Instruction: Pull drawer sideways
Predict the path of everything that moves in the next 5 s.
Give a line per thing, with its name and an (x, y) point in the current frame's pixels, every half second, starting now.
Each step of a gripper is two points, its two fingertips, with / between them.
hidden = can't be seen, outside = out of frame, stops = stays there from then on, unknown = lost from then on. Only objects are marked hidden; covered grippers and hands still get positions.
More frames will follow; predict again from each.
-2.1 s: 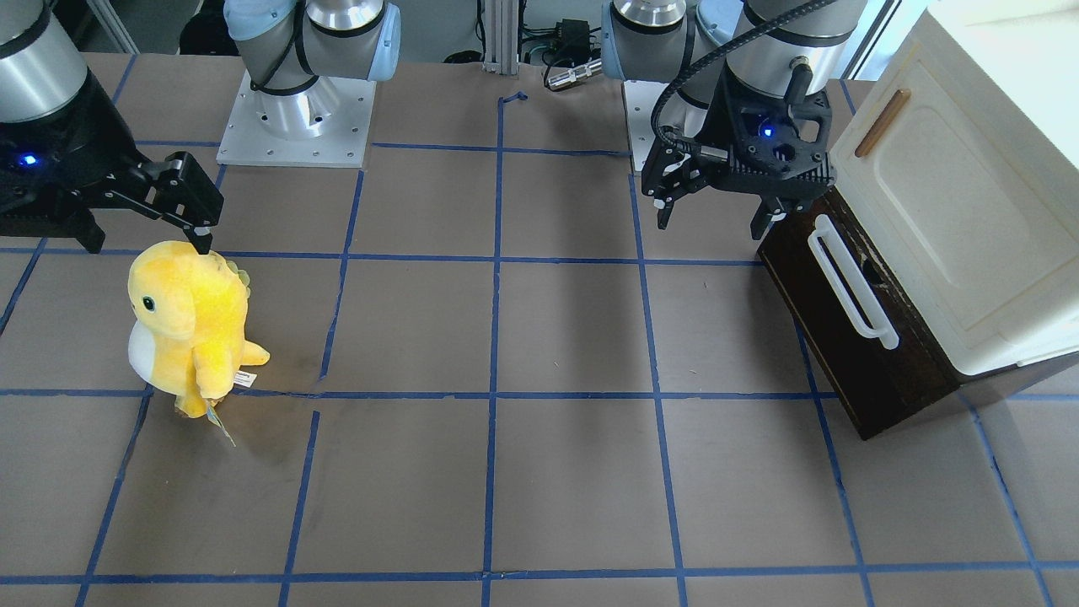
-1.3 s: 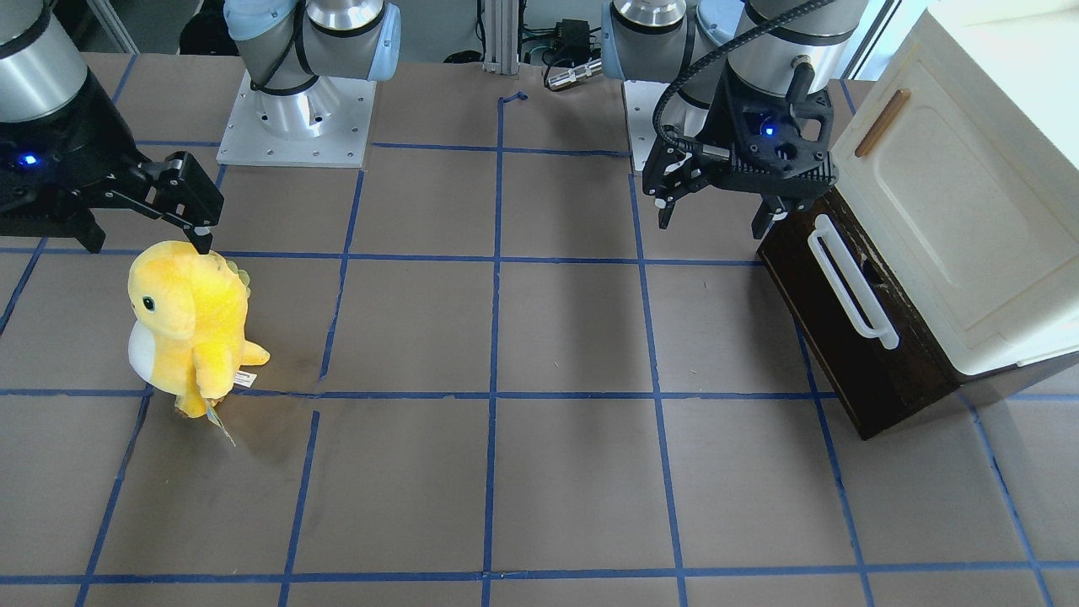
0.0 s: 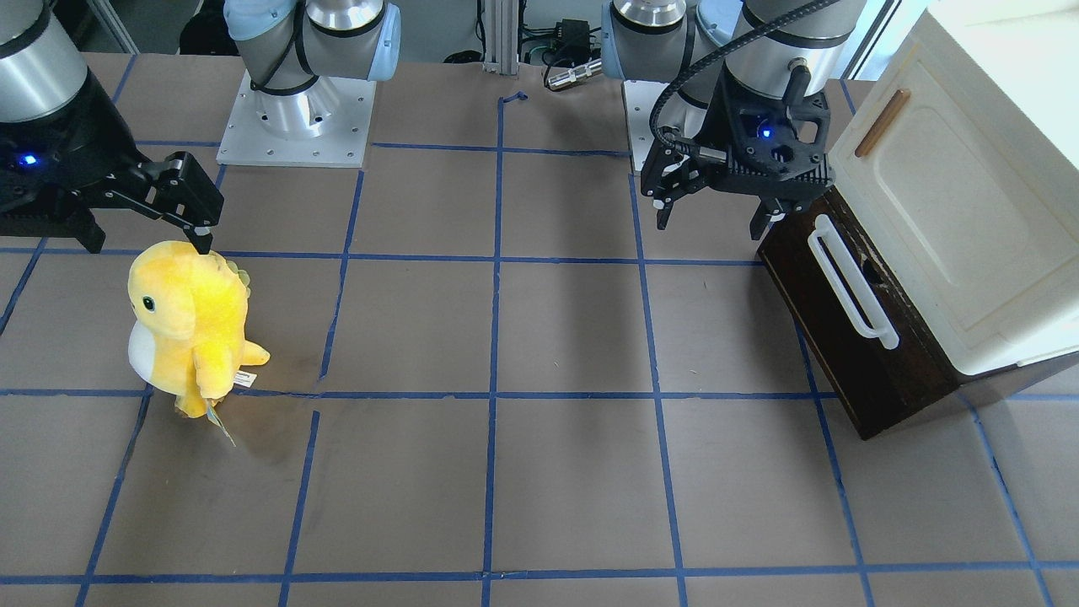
robot's left gripper: (746, 235)/(662, 226) (756, 251)/(676, 249) (789, 251)/(721, 263) (824, 255)/(763, 274) (859, 277)/(804, 296) (860, 285)/(808, 298) (862, 279)/(810, 290) (859, 280)/(823, 288) (854, 284)/(833, 288) stops

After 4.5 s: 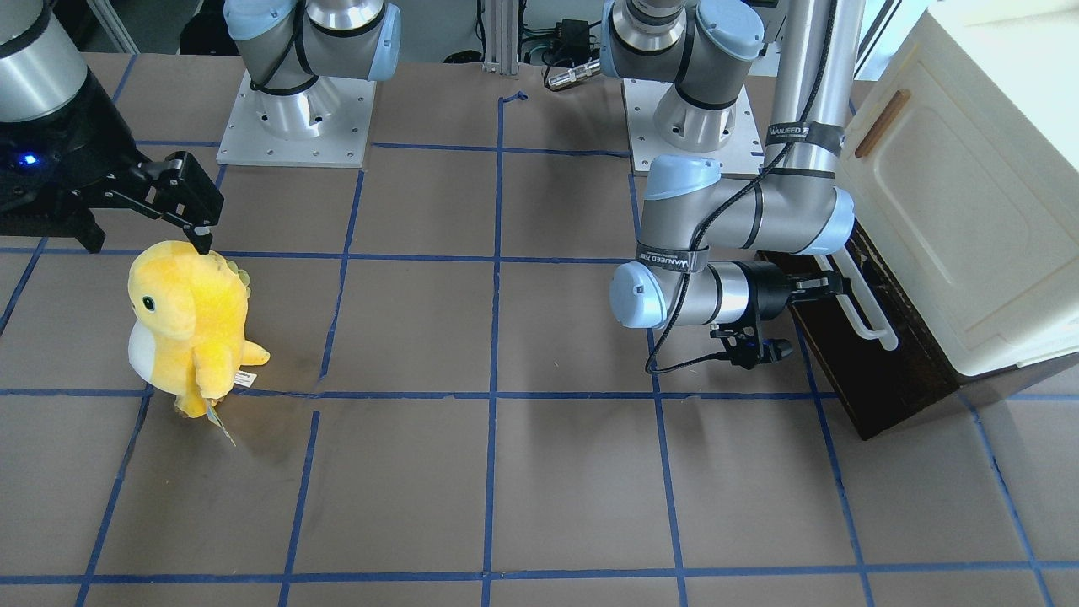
dark wooden drawer with white handle: (919, 287) (918, 287) (916, 288) (913, 289) (903, 291) (886, 295) (863, 300) (844, 304) (829, 307) stops
robot's left gripper: (852, 287)/(838, 289) (853, 285)/(839, 288) (852, 285)/(838, 288) (850, 287)/(836, 290) (840, 292)/(826, 294) (817, 296)/(804, 298) (789, 300)/(777, 301) (766, 302)/(755, 303) (749, 305)/(739, 305) (739, 305)/(737, 305) (733, 294)/(702, 295)

